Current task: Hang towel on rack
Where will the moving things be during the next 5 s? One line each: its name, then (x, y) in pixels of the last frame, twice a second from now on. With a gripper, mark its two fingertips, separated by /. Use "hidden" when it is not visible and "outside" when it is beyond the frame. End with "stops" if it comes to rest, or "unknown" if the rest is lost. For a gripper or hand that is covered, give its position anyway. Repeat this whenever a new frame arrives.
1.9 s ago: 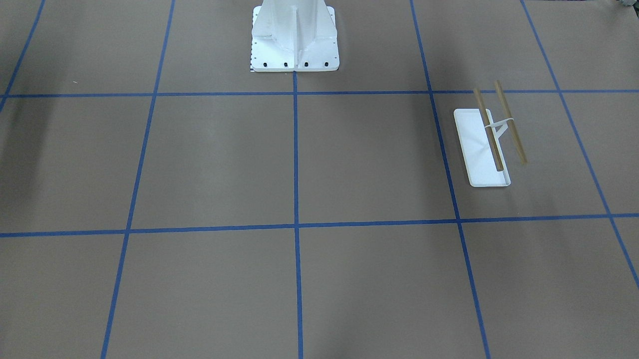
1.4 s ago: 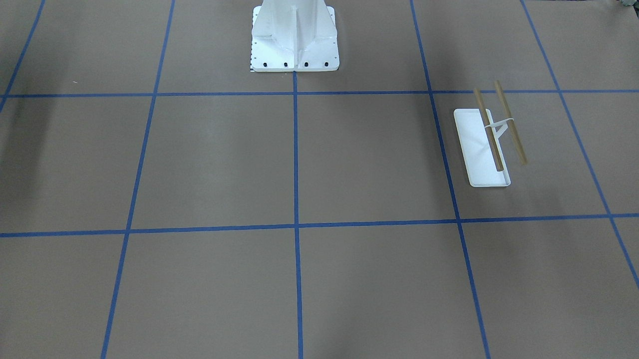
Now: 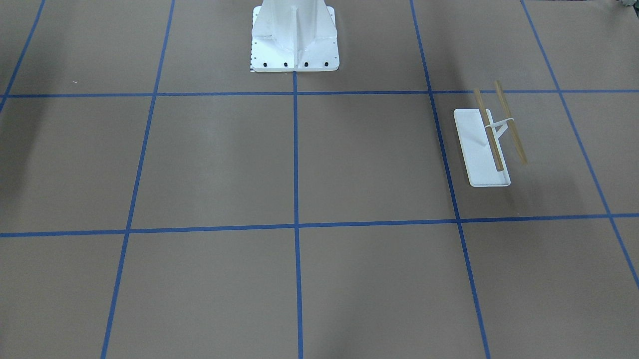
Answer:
blue and grey towel: hidden hidden hidden hidden hidden hidden (37, 187) (138, 195) (251, 181) (304, 183) (327, 179)
robot's left gripper: outside outside outside outside outside outside outside/(624, 123) (607, 139)/(590, 139) (584, 141)/(573, 145) (519, 136)/(509, 145) (427, 139)/(410, 148)
robot's right gripper: outside outside outside outside outside outside outside (129, 176)/(128, 176) (243, 159)/(242, 158) (296, 156)/(295, 155) (324, 151)/(324, 150)

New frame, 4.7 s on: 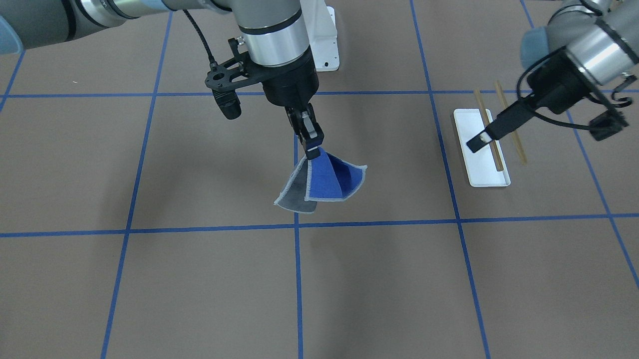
blue and grey towel: (321, 183) (331, 177) (341, 171) (344, 164) (345, 160) (345, 158) (345, 157) (371, 151) (398, 145) (434, 132) (468, 121)
robot's left gripper: (485, 138)/(472, 147) (414, 139)/(395, 147) (396, 135)/(376, 144) (388, 137)/(371, 145) (387, 137)/(370, 145) (377, 141)/(374, 143) (376, 141)/(376, 141) (379, 134)/(379, 134) (391, 120)/(391, 120) (431, 106)/(431, 107) (501, 89)/(501, 89)
robot's right gripper: (309, 156)/(309, 155) (327, 149)/(327, 148) (332, 144)/(332, 143) (334, 136)/(334, 136) (336, 129)/(336, 128) (335, 129)/(335, 128) (331, 126)/(330, 126) (304, 132)/(302, 128) (286, 145)/(270, 122) (252, 156)/(232, 128) (198, 173)/(177, 146)

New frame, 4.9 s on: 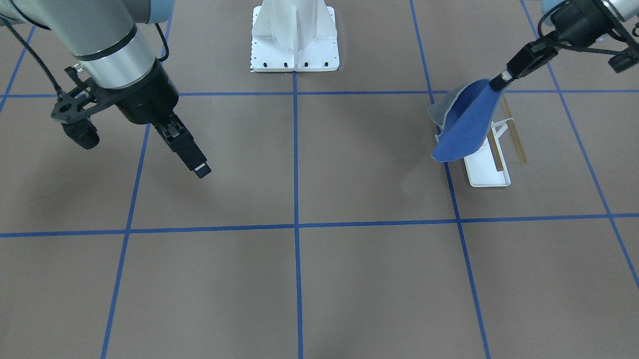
blue and grey towel: (465, 121) (483, 125) (501, 129) (509, 134) (490, 137) stops
robot's left gripper: (491, 89)/(491, 89) (552, 103)/(552, 103) (574, 112)/(574, 112) (582, 115)/(582, 115) (595, 120)/(588, 120) (636, 139)/(615, 135) outside/(635, 140) outside outside outside outside
robot's right gripper: (204, 172)/(183, 145) (180, 177)/(157, 151) (171, 180)/(147, 155) (163, 183)/(138, 157) (148, 186)/(122, 162) (87, 189)/(50, 175) outside outside outside stops

